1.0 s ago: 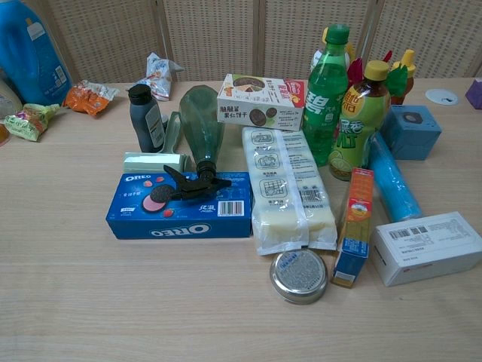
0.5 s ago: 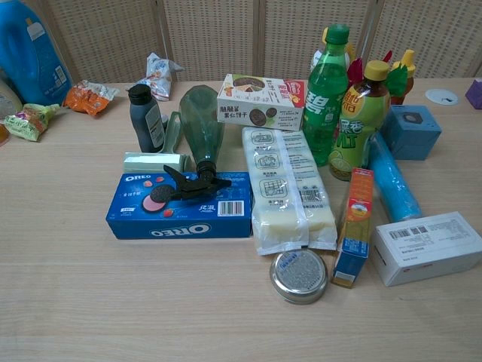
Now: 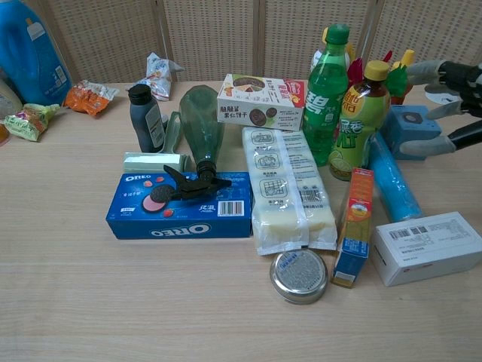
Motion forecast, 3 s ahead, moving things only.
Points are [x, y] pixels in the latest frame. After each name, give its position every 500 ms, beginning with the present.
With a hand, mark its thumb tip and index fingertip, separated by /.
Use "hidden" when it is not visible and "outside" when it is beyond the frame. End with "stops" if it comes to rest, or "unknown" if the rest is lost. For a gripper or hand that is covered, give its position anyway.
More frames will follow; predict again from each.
green tea bottle with yellow cap: [359, 123] [358, 121] [357, 120] [358, 120] [359, 120] [364, 112] [396, 67]
right robot hand: [401, 149]/[400, 74] [371, 164]/[387, 92] [361, 153]/[378, 93] [357, 130]/[376, 79] [353, 123]/[375, 80] [357, 112]/[382, 74] [393, 66]/[421, 28]

